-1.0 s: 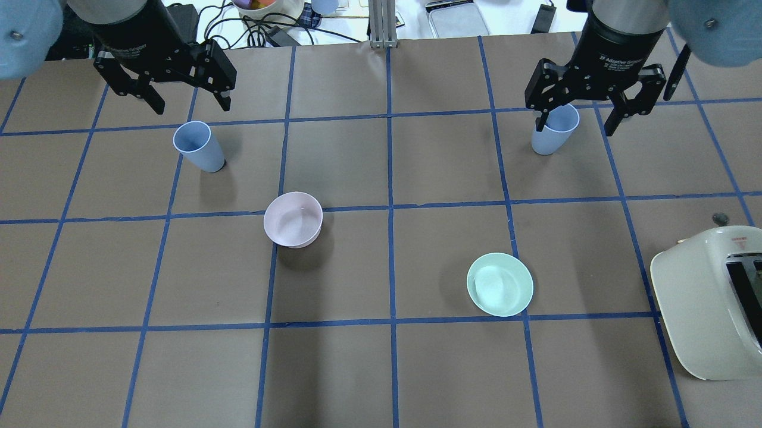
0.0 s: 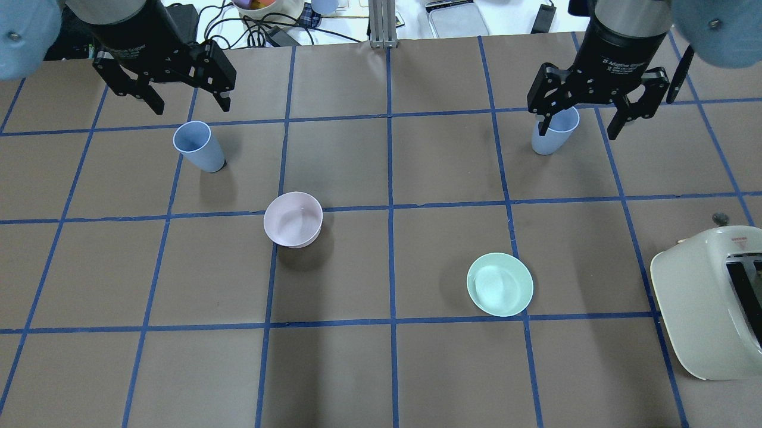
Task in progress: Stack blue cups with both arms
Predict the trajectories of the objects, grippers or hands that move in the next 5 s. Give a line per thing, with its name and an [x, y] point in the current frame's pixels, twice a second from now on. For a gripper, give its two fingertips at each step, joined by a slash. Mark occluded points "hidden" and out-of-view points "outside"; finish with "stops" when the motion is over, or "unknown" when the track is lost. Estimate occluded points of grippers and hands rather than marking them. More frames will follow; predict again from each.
blue cup: [199, 146] [199, 146] [199, 146] [199, 146] [201, 145] [263, 144] [323, 167] [364, 208] [395, 237] stops
blue cup: [554, 127] [554, 127] [554, 127] [554, 127] [554, 127] [554, 129] [559, 125] [566, 115] [556, 117] [502, 148] [448, 180]
robot's left gripper: [165, 110]/[225, 107] [167, 107]/[226, 104] [201, 108]/[246, 106] [195, 128]/[232, 127] [211, 134]/[224, 134] [268, 124]/[270, 124] [375, 172]/[378, 171] [401, 230]/[405, 229] [362, 190]/[404, 181] [254, 131]/[312, 118] [208, 140]/[268, 130]
robot's right gripper: [543, 131]/[606, 136] [565, 107]/[626, 115] [575, 65]/[629, 71] [562, 87]/[608, 92] [562, 118]/[604, 123] [562, 132]/[591, 136] [578, 130]/[581, 131] [596, 113]/[599, 113] [588, 111]/[592, 111] [549, 128]/[553, 129] [471, 182]/[475, 183]

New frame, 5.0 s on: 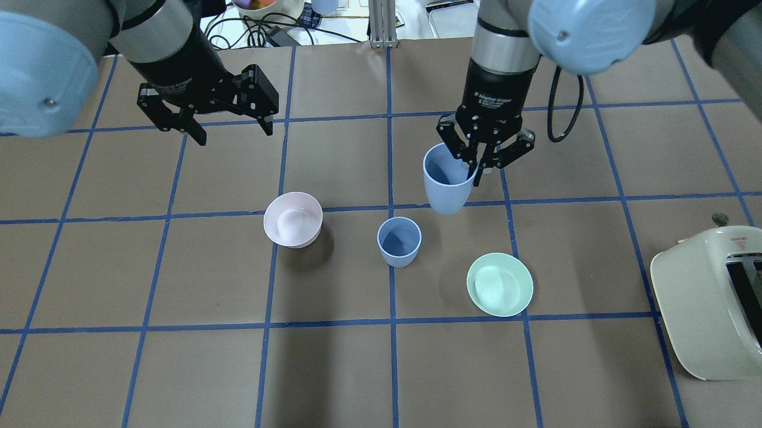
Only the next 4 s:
blue cup: [448, 180] [423, 191] [404, 201] [400, 209] [401, 216] [404, 228] stops
robot's left gripper: [208, 140]/[268, 130] [197, 137]/[257, 129] [193, 136]/[253, 128] [191, 136]/[252, 129] stops
robot's right gripper: [471, 182]/[475, 183] [435, 204]/[438, 205] [421, 208]/[424, 209] [421, 219]/[424, 220] [422, 222]/[426, 223] [411, 199]/[448, 212] [448, 141]/[502, 155] [490, 122]/[550, 131] [521, 133]/[585, 139]

